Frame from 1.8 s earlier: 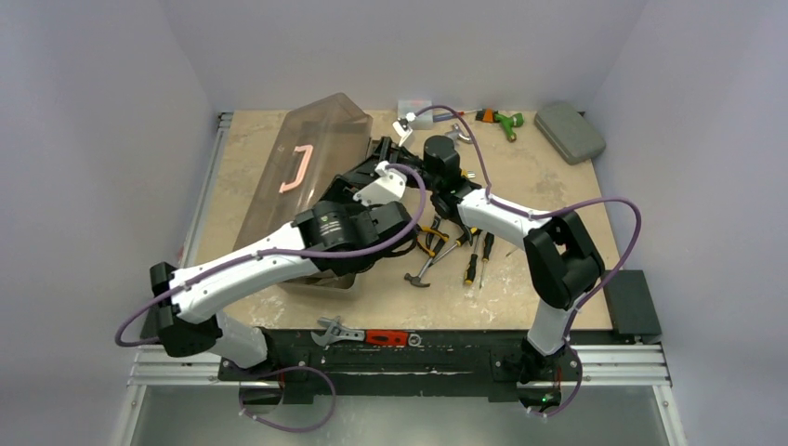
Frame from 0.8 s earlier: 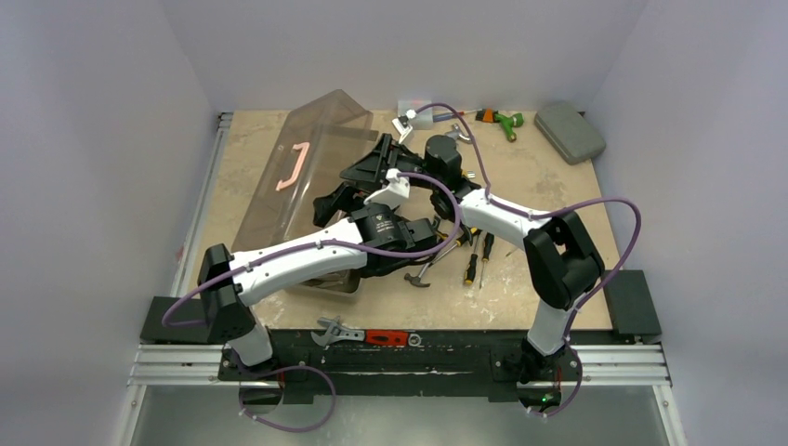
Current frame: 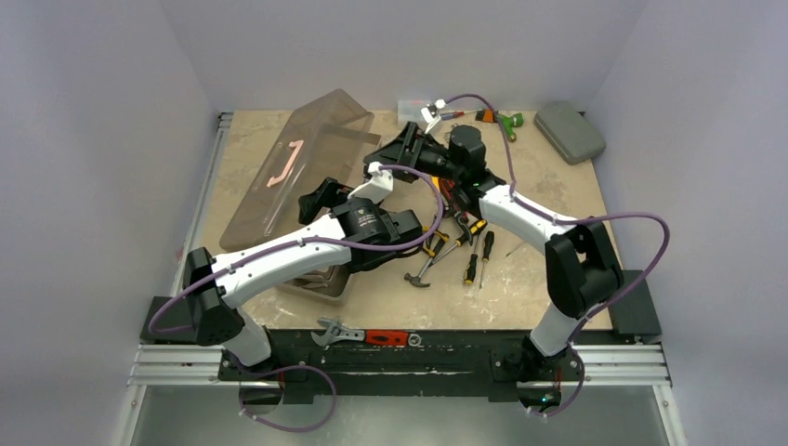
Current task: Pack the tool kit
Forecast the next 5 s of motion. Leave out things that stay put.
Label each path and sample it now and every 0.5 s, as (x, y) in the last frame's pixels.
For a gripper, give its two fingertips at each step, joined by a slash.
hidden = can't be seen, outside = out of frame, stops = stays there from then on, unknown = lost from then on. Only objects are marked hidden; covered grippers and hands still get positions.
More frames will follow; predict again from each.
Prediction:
robot's left gripper: (303, 199)/(333, 208) (301, 198)/(331, 208) (294, 193)/(323, 203) (263, 186)/(296, 197) (237, 179)/(263, 184) (218, 197)/(220, 197) (212, 212)/(213, 212) (210, 196)/(210, 196) (197, 182)/(209, 172) (260, 231)/(290, 218) (272, 292)/(297, 282)
robot's right gripper: (365, 159)/(374, 167) (383, 172)/(397, 179) (381, 176)/(391, 181) (382, 175)/(382, 175) (378, 163)/(378, 163) (390, 151)/(390, 151) (391, 147)/(391, 147) (389, 144)/(389, 144) (385, 140)/(392, 144) (401, 138)/(423, 142) (415, 228)/(439, 226)

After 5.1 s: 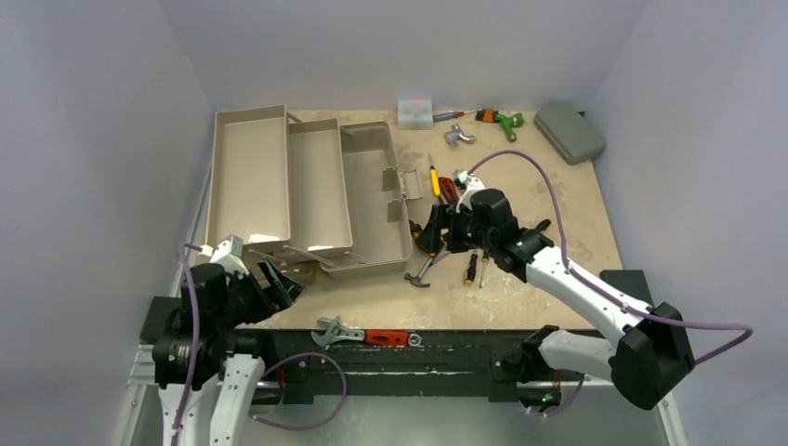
beige cantilever toolbox: (310, 196) (310, 196) (312, 181) (310, 173) stops
yellow-handled pliers: (422, 233) (422, 233) (422, 233) (422, 233) (421, 233) (420, 233) (420, 233) (419, 233) (419, 234) (409, 228) (389, 213)
robot's left gripper: (279, 298)/(303, 287) (290, 289)/(310, 275) (297, 266)/(314, 251) (288, 252)/(308, 237) (282, 242)/(306, 232) (311, 250)/(336, 249) (281, 242)/(312, 250) (276, 248)/(307, 257) stops
robot's right gripper: (417, 238)/(440, 236) (415, 250)/(437, 250) (404, 244)/(425, 245) (392, 236)/(409, 238) (380, 246)/(400, 245) (428, 236)/(449, 233) (428, 246)/(445, 242) (420, 240)/(432, 238) (428, 241)/(428, 241) (438, 233)/(439, 232) (422, 215)/(423, 215)

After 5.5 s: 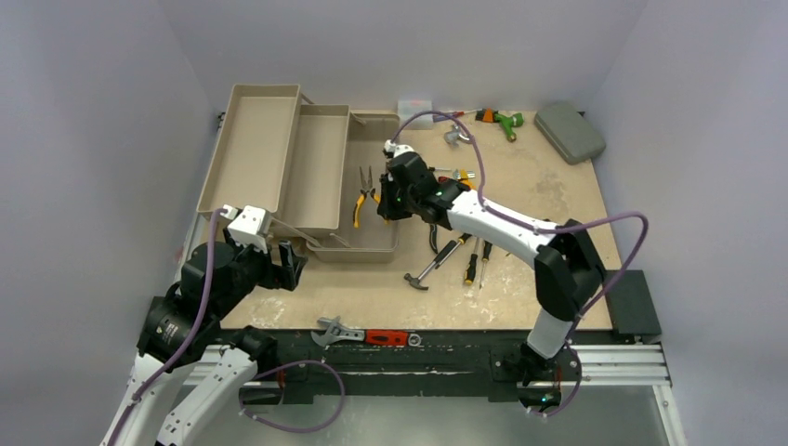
yellow-handled pliers: (367, 197) (367, 216) (367, 224) stops
black and yellow screwdriver: (473, 261) (473, 261) (473, 261) (473, 261) (473, 261) hidden (441, 202) (376, 181) (363, 187) (323, 163) (283, 155)
robot's left gripper: (275, 248)/(306, 257) (276, 247)/(307, 257) (274, 247)/(305, 256) (275, 247)/(305, 255) (276, 247)/(306, 256) (273, 248)/(303, 256) (278, 249)/(308, 259) (279, 248)/(308, 258) (276, 246)/(306, 256) (272, 225)/(311, 229) (228, 213)/(270, 208)
robot's right gripper: (380, 209)/(382, 209) (370, 213)/(382, 212) (404, 212)/(436, 214) (454, 235)/(485, 249) (458, 268)/(482, 276) (464, 273)/(468, 274) (438, 231)/(442, 231) (378, 205)/(382, 204) (366, 211)/(370, 210) (328, 186)/(332, 185) (284, 180)/(288, 179)

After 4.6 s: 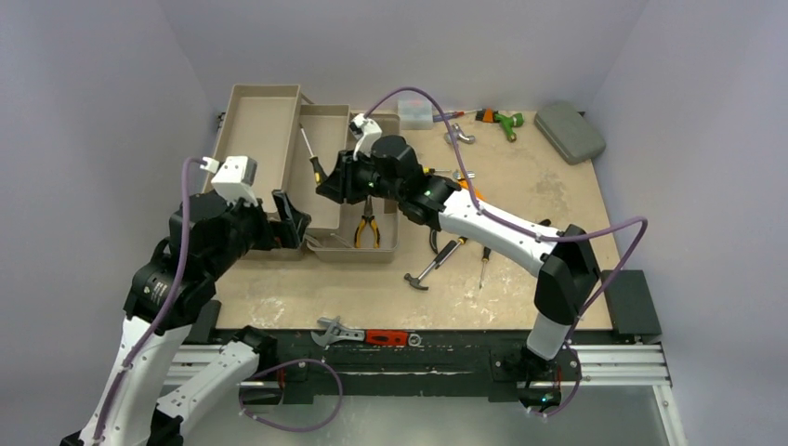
black and yellow screwdriver: (311, 155) (275, 156) (295, 165) (308, 171) (281, 163) (255, 156) (256, 169) (257, 175) stops
black and yellow screwdriver: (485, 257) (485, 257) (485, 257) (485, 257) (485, 257) (485, 257) (485, 257) (485, 257) (485, 257) (483, 247) (471, 231)
robot's left gripper: (270, 215)/(309, 216) (216, 213)/(260, 207) (259, 199)/(298, 195) (313, 194)/(334, 187) (333, 183)/(333, 183) (256, 145)/(258, 144) (245, 163)/(266, 160) (259, 164)/(294, 157) (329, 212)/(353, 213) (359, 236)/(376, 245) (390, 246)/(405, 252)
robot's right gripper: (318, 187)/(322, 186) (281, 186)/(285, 185) (304, 200)/(308, 199) (326, 214)/(329, 213) (327, 215)/(333, 212) (355, 209)/(380, 200) (431, 223)/(470, 223) (474, 226)/(502, 233) (476, 239)/(498, 246) (486, 247)/(486, 247) (467, 216)/(469, 217)

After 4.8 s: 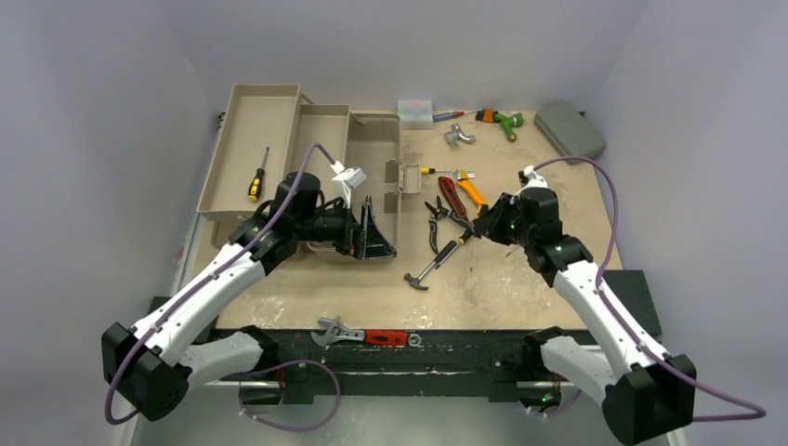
black and yellow screwdriver: (481, 234) (448, 224) (442, 230) (442, 232) hidden hidden hidden hidden (232, 152) stops
robot's left gripper: (380, 245)/(396, 252) (402, 229)/(417, 232) (423, 212)/(436, 209) (444, 208)/(447, 208) (353, 152)/(360, 152) (246, 121)/(255, 121) (251, 112)/(264, 115) (247, 104)/(292, 106) (331, 156)/(362, 156) (341, 216)/(366, 218) (307, 234)/(336, 243)
robot's right gripper: (477, 221)/(479, 222) (446, 210)/(447, 209) (437, 219)/(438, 218) (435, 221)/(436, 219) (434, 226)/(442, 219) (434, 216)/(443, 209) (444, 202)/(466, 207) (453, 209)/(475, 211) (450, 216)/(471, 215) (455, 223)/(461, 222) (463, 217)/(466, 217)

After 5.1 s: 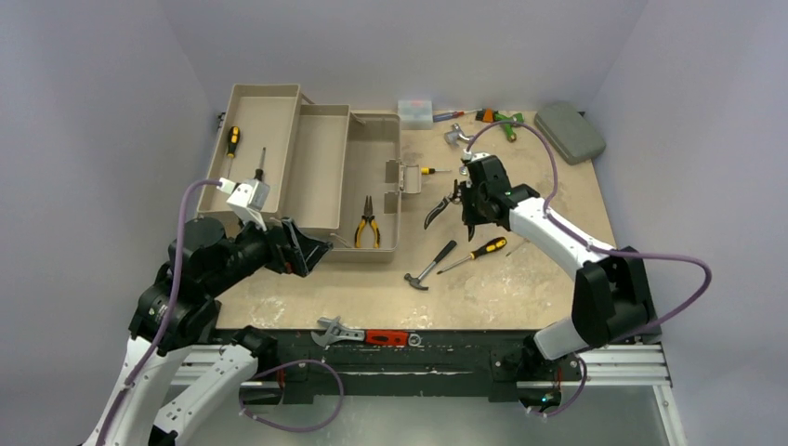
black-handled pliers: (448, 207) (444, 188) (423, 179) (381, 190) (354, 210) (350, 216) (347, 220) stops
long black and yellow screwdriver: (474, 255) (478, 263) (481, 271) (481, 278) (481, 284) (481, 285) (481, 285) (481, 285) (481, 285) (481, 277) (475, 257)
robot's left gripper: (301, 233)/(332, 243) (277, 222)/(315, 235) (290, 231)/(324, 248) (283, 232)/(317, 248) (283, 232)/(318, 248) (285, 232)/(320, 248) stops
robot's right gripper: (466, 216)/(468, 216) (473, 201)/(476, 200) (448, 182)/(451, 181) (398, 189)/(400, 188) (373, 207)/(376, 206) (370, 214)/(384, 208) (416, 227)/(447, 227) (486, 258)/(512, 285) (505, 270)/(517, 302) (505, 277)/(507, 285) (491, 230)/(495, 235)

